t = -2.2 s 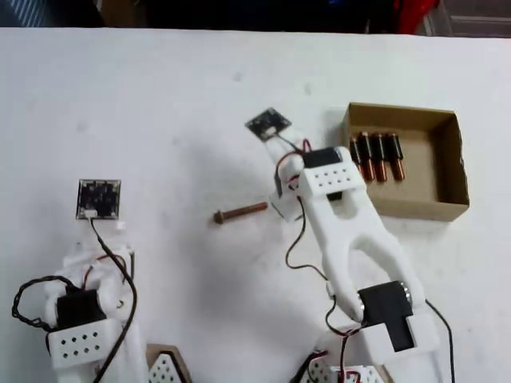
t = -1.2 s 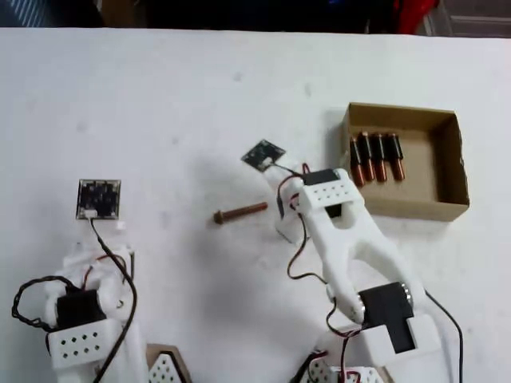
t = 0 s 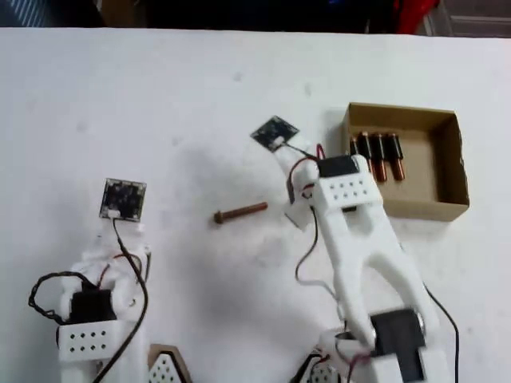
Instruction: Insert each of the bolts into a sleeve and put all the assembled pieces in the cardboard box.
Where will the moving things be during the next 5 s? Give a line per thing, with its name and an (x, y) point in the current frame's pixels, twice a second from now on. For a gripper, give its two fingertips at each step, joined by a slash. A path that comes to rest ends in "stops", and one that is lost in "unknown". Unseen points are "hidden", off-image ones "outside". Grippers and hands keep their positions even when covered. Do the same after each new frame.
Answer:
left gripper: (128, 252)/(136, 253) (127, 249)/(135, 249) (129, 230)/(138, 231) (152, 209)/(162, 210) (180, 194)/(191, 195) (196, 184)/(216, 184) (210, 199)/(227, 221) (210, 198)/(220, 223) (221, 198)/(229, 221) (232, 202)/(239, 224) (230, 203)/(234, 221)
right gripper: (312, 217)/(323, 208) (299, 206)/(310, 198) (293, 217)/(305, 208) (288, 222)/(300, 213) (284, 220)/(298, 211) (285, 219)/(299, 210) (290, 220)/(304, 211) stops

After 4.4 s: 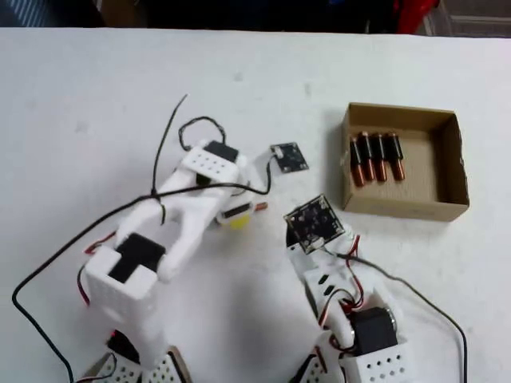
copper bolt: (240, 212) (236, 211) (232, 210) (210, 210) (176, 212) (150, 223) (144, 228) (160, 224) (163, 222) stops
left gripper: (232, 202)/(240, 224) (230, 203)/(235, 221) (228, 204)/(231, 218) (203, 205)/(205, 218) (163, 207)/(165, 220) (136, 217)/(135, 230) (134, 221)/(132, 232) (146, 216)/(142, 230) (148, 202)/(147, 219) (145, 185)/(159, 201) (141, 191)/(164, 200)

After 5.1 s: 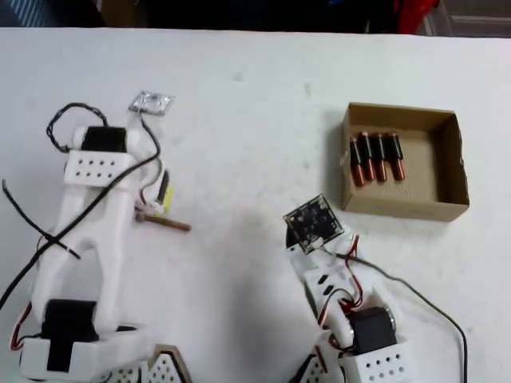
copper bolt: (163, 221) (163, 221) (163, 221) (163, 221) (163, 221) (163, 221) (164, 221) (164, 220) (166, 222) (169, 224) (172, 227)
left gripper: (141, 193)/(165, 200) (141, 209)/(165, 207) (141, 224)/(165, 213) (142, 225)/(163, 210) (146, 225)/(161, 212) (150, 224)/(160, 214) (152, 223)/(159, 214) (152, 215)/(161, 208) (156, 213)/(166, 209) (163, 213)/(173, 212) (169, 212)/(180, 215)

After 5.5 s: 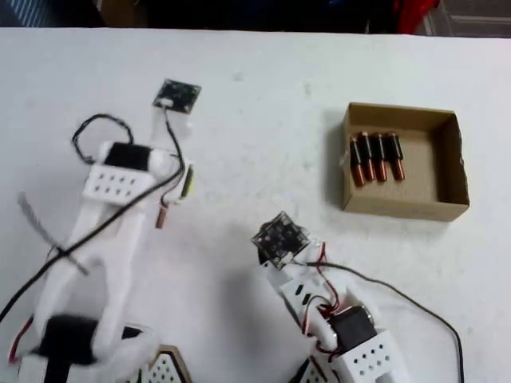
copper bolt: (166, 201) (164, 179) (159, 163) (182, 157) (212, 157) (229, 157) (238, 164) (240, 171) (240, 185) (240, 195) (242, 199)
black sleeve: (268, 233) (260, 223) (249, 223) (244, 208) (242, 199) stops
left gripper: (164, 187)/(176, 189) (161, 167)/(172, 169) (150, 148)/(164, 150) (169, 142)/(187, 144) (200, 142)/(218, 140) (216, 141)/(234, 140) (227, 147)/(244, 147) (231, 154)/(248, 155) (231, 169)/(249, 171) (231, 176)/(251, 181) (231, 174)/(256, 185)
right gripper: (259, 235)/(273, 224) (252, 223)/(267, 212) (240, 222)/(255, 212) (232, 206)/(249, 195) (230, 198)/(248, 188) stops

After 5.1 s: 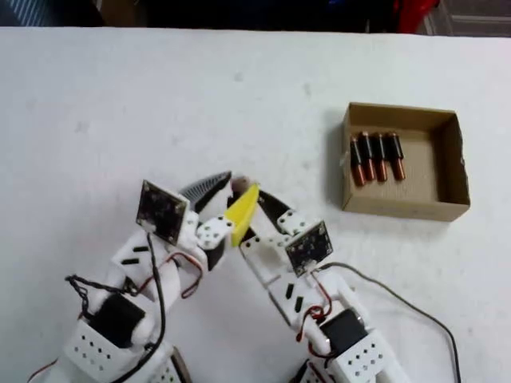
copper bolt: (242, 200) (242, 203) (243, 205) (261, 213) (280, 214) (285, 214) (285, 214) (285, 214) (291, 211) (305, 205) (331, 184)
black sleeve: (241, 201) (241, 202) (242, 205) (261, 213) (280, 213) (285, 212) (285, 212) (285, 212) (291, 210) (305, 203) (331, 181)
left gripper: (231, 173)/(257, 186) (203, 156)/(217, 163) (138, 186)/(147, 185) (141, 216)/(149, 217) (146, 242)/(155, 243) (146, 243)/(154, 245) (142, 237)/(150, 239) (127, 227)/(136, 228) (122, 230)/(131, 231) (132, 251)/(141, 253) (138, 264)/(146, 266)
right gripper: (230, 199)/(248, 188) (229, 199)/(249, 189) (230, 201)/(251, 192) (250, 210)/(269, 202) (271, 210)/(290, 203) (275, 210)/(294, 203) (275, 210)/(294, 203) (275, 210)/(294, 203) (281, 207)/(300, 200) (296, 199)/(315, 193) (322, 179)/(340, 174)

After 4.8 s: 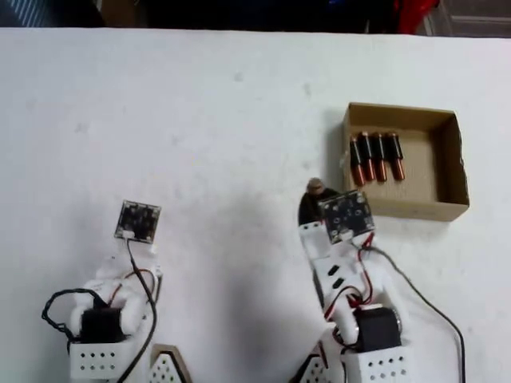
copper bolt: (314, 201) (356, 159) hidden hidden hidden hidden (403, 148) (403, 148) (403, 148) hidden (403, 148)
black sleeve: (314, 199) (356, 156) hidden hidden hidden hidden (403, 140) (403, 140) (403, 140) hidden (403, 140)
right gripper: (305, 195)/(324, 189) (347, 156)/(365, 152) (402, 127)/(417, 128) (410, 137)/(424, 139) (405, 138)/(420, 139) (406, 127)/(424, 128) (411, 113)/(430, 115) (416, 100)/(436, 103) (400, 111)/(421, 112) (371, 144)/(391, 142) (355, 187)/(375, 182)

